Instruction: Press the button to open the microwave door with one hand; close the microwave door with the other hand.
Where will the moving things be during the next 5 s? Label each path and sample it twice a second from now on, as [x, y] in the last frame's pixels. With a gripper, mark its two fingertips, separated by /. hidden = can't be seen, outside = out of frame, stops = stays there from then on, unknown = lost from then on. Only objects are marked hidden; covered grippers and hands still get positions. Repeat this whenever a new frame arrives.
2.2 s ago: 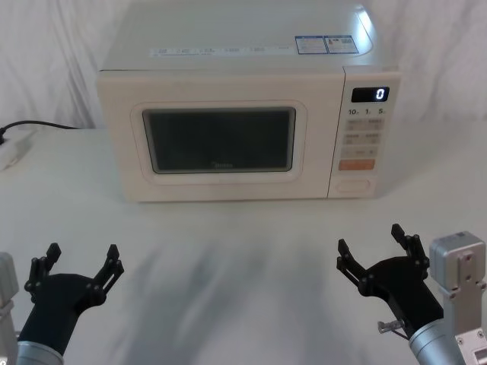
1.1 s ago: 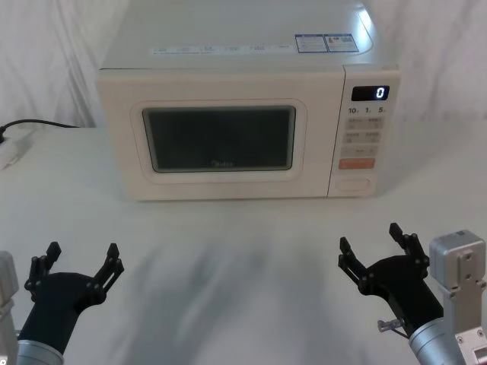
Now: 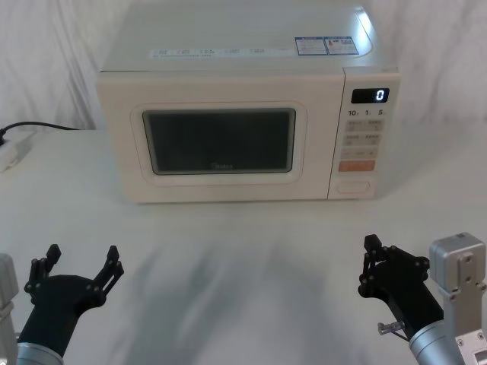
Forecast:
robot's right gripper: [367, 233]/[369, 232] [363, 229]/[365, 228] [363, 208]/[364, 208] [364, 192]/[365, 192] [363, 182]/[364, 182] [357, 179]/[358, 178] [354, 179]/[355, 179] [355, 181]/[356, 180] [352, 179]/[354, 179] [352, 176]/[353, 176] [350, 174]/[352, 174]

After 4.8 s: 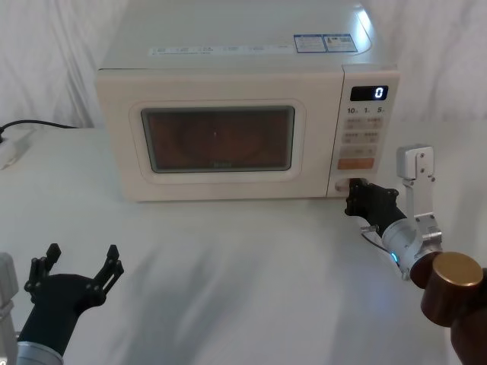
cream microwave door: [221, 135] [222, 140] [199, 191] [181, 202] [162, 212] [154, 217] stops
robot's left gripper: [54, 245]/[109, 245] [54, 245]/[109, 245] [54, 245]/[109, 245] [54, 245]/[109, 245] [54, 245]/[109, 245] [54, 245]/[109, 245] [54, 245]/[109, 245] [54, 245]/[109, 245] [57, 244]/[106, 244] [70, 244]/[93, 244] [79, 248]/[81, 248]
robot's right gripper: [351, 175]/[352, 174] [350, 172]/[351, 172] [350, 174]/[351, 174] [359, 178]/[360, 178] [364, 189]/[365, 189] [366, 202]/[367, 202] stops

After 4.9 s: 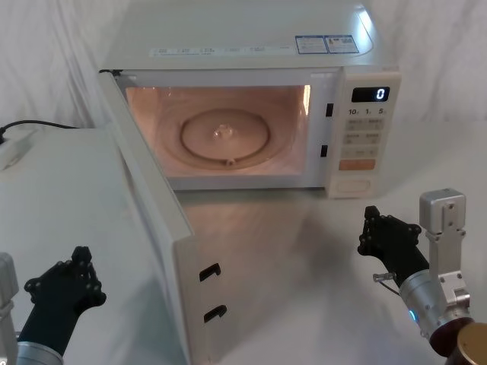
cream microwave door: [154, 217] [154, 217] [154, 217] [154, 217] [169, 211] [193, 194] [211, 179] [218, 168] [220, 164] [220, 163] [222, 159]
robot's left gripper: [78, 247]/[81, 247] [77, 243]/[78, 243] [74, 209]/[75, 209] [105, 179]/[107, 179] [143, 164]/[144, 164] [181, 155]/[183, 155] [221, 144]/[223, 144] [244, 131]/[246, 131] [244, 131]/[245, 132] [244, 131]/[245, 131] [250, 124]/[252, 124]

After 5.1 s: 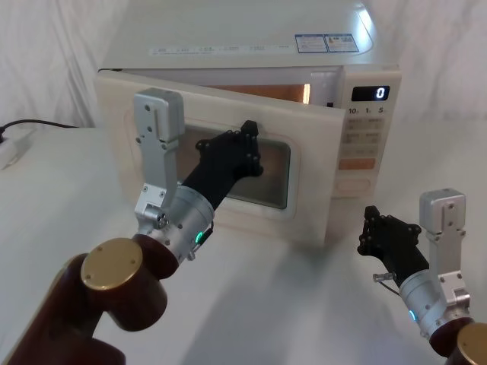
cream microwave door: [222, 158] [223, 150] [223, 141] [223, 138] stops
robot's left gripper: [250, 121]/[252, 121] [251, 107]/[253, 107] [256, 97]/[257, 97] [259, 93]/[260, 94] [257, 92]/[258, 92] [256, 91]/[257, 91] [264, 94]/[266, 95] [248, 116]/[249, 117] [208, 146]/[209, 146] [176, 175]/[177, 175] [161, 193]/[163, 193]

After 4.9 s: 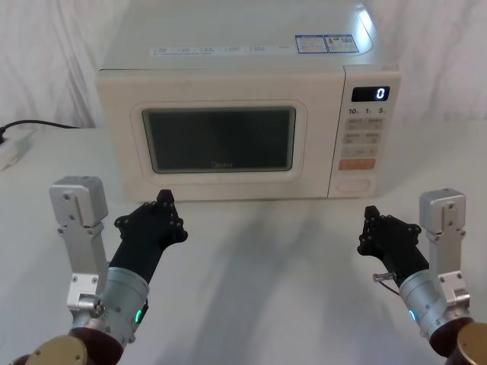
robot's left gripper: [164, 191]/[165, 191] [157, 198]/[159, 198] [159, 197]/[161, 197] [159, 197]/[160, 197] [155, 196]/[166, 195] [144, 195]/[179, 194] [137, 196]/[185, 194] stops
robot's right gripper: [367, 205]/[369, 205] [367, 205]/[369, 205] [367, 205]/[369, 205] [367, 205]/[369, 205] [367, 205]/[369, 205] [367, 205]/[369, 205] [366, 204]/[370, 204] [355, 204]/[377, 200] [345, 206]/[388, 199] stops

